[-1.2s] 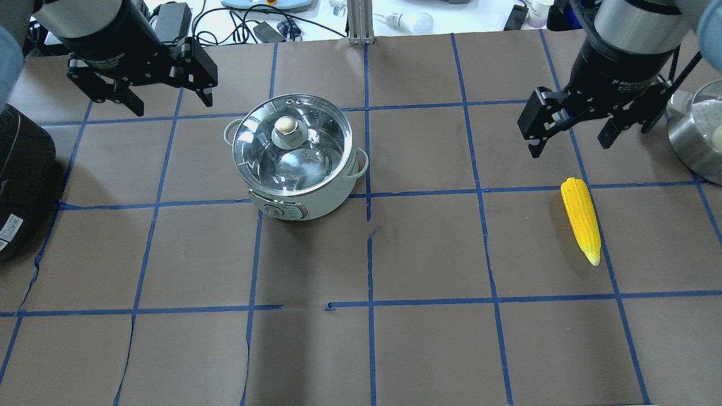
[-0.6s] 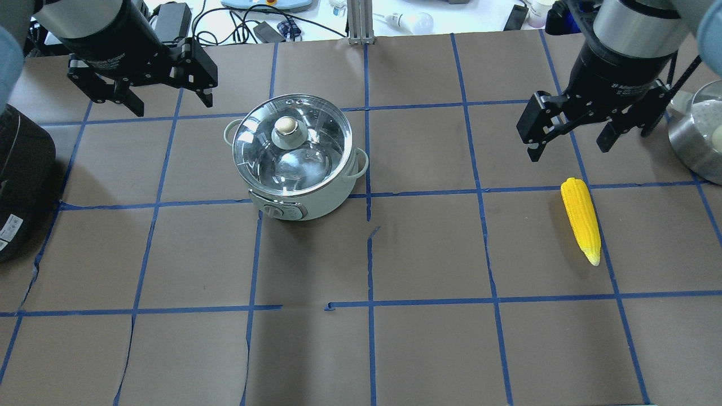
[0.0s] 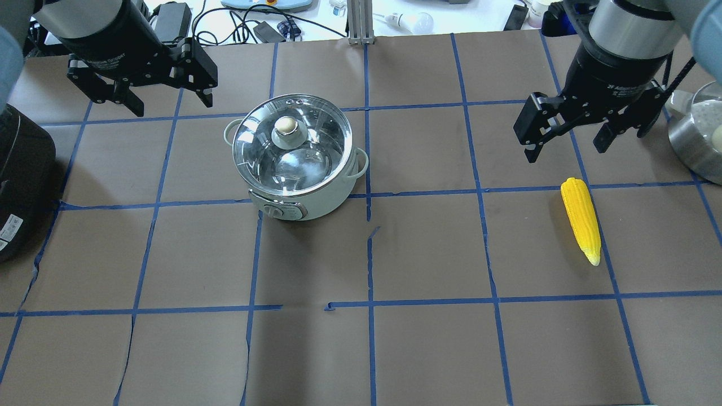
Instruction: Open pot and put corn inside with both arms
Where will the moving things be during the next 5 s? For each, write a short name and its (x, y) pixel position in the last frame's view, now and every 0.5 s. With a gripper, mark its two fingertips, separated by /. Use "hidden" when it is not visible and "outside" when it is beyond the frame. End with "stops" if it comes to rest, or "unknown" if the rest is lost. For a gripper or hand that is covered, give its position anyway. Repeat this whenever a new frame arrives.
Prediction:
glass pot lid: (292, 144) (292, 144) (292, 144) (292, 144) (292, 144) (292, 144) (292, 144) (287, 139) (238, 119) (188, 132) (147, 157)
yellow corn cob: (582, 220) (582, 220) (582, 220) (582, 220) (582, 220) (582, 220) (582, 220) (582, 220) (582, 220) (582, 203) (570, 177)
robot's left gripper: (147, 112)/(209, 103) (147, 111)/(209, 103) (153, 108)/(214, 98) (214, 95)/(268, 86) (260, 112)/(306, 106) (266, 127)/(310, 121) (269, 131)/(306, 128) (273, 125)/(297, 122) (228, 100)/(253, 97) (143, 118)/(167, 116) (132, 144)/(154, 144)
robot's right gripper: (531, 158)/(594, 149) (530, 158)/(593, 149) (531, 160)/(594, 151) (542, 167)/(606, 159) (583, 154)/(646, 152) (580, 172)/(631, 168) (573, 200)/(618, 193) (567, 205)/(609, 199) (559, 210)/(599, 208) (566, 210)/(586, 209) (560, 159)/(580, 158)

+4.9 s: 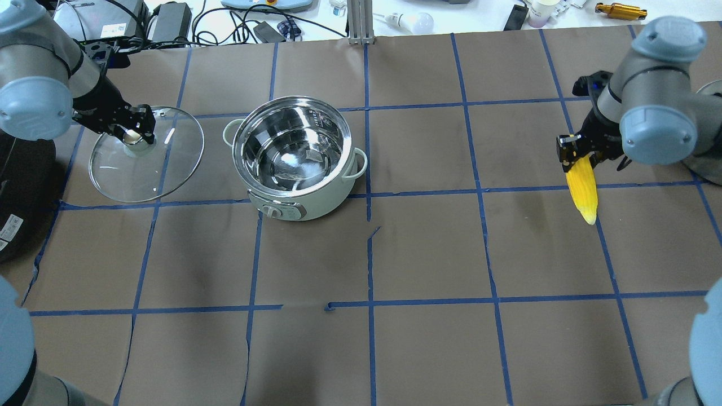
glass pot lid: (147, 155) (146, 175) (151, 184) stops
yellow corn cob: (581, 184) (474, 117) (363, 107) (319, 125) (302, 137) (290, 146) (293, 149) (295, 153) stops
robot's left gripper: (130, 141)/(152, 140) (131, 163)/(152, 162) (135, 173)/(155, 171) (136, 175)/(157, 173) (120, 159)/(156, 156) (94, 132)/(139, 131) (44, 105)/(100, 104) (82, 98)/(142, 93) (156, 102)/(217, 99) (163, 106)/(224, 105) (162, 109)/(223, 107)
robot's right gripper: (564, 168)/(584, 167) (467, 97)/(487, 98) (356, 90)/(373, 90) (314, 107)/(330, 107) (299, 119)/(314, 121) (283, 127)/(304, 130) (276, 118)/(316, 121) (351, 91)/(397, 91) (465, 105)/(513, 107) (517, 131)/(575, 132) (511, 143)/(570, 142)

